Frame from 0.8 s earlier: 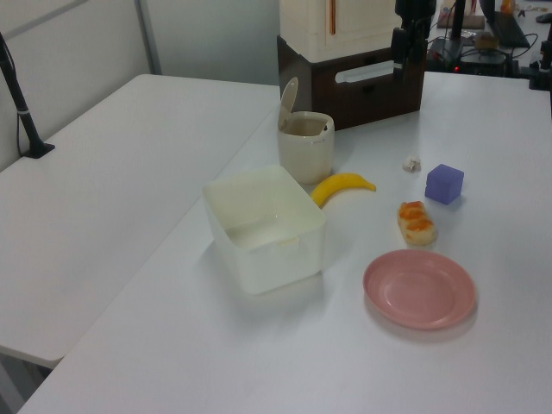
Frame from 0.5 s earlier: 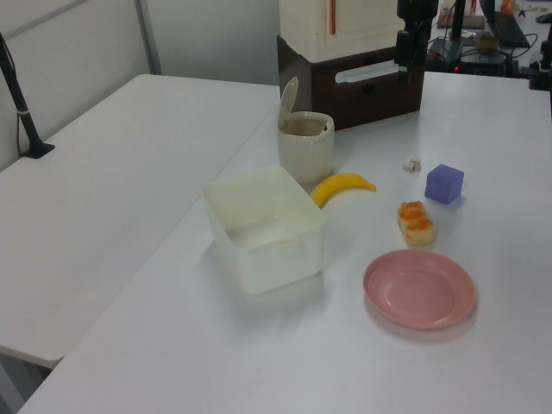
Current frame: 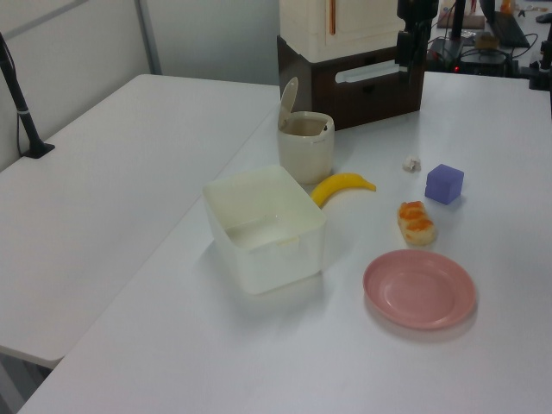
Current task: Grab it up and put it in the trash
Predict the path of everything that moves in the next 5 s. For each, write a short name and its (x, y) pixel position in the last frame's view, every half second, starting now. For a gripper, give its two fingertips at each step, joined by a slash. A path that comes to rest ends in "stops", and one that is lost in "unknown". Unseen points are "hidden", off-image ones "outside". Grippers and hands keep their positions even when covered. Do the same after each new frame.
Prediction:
crumpled white paper ball: (411, 164) (411, 164) (411, 164) (411, 164) (411, 164) (411, 164) (412, 164) (411, 162) (391, 144) (358, 109) (323, 95)
gripper: (417, 65)/(404, 82) (418, 66)/(405, 83) (425, 74)/(410, 91) (437, 86)/(419, 102) (429, 114)/(411, 133) (424, 130)/(407, 150) (421, 145)/(405, 167) (414, 156)/(408, 164) (399, 145)/(396, 149) (364, 105)/(360, 108) (328, 92)/(323, 94)

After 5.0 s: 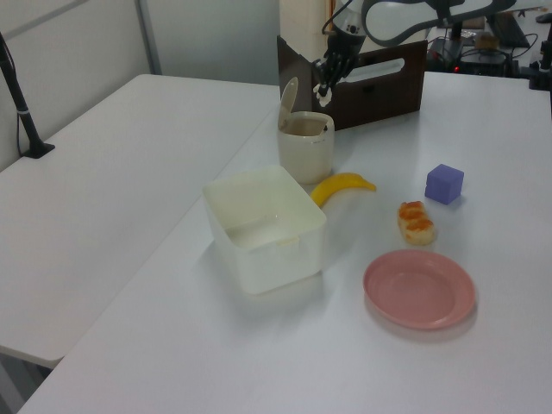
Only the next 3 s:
gripper: (327, 92)/(323, 94) (321, 97)/(305, 100) (337, 90)/(308, 98) (374, 73)/(353, 87) (405, 56)/(388, 70) (412, 62)/(396, 77) (413, 60)/(398, 76)

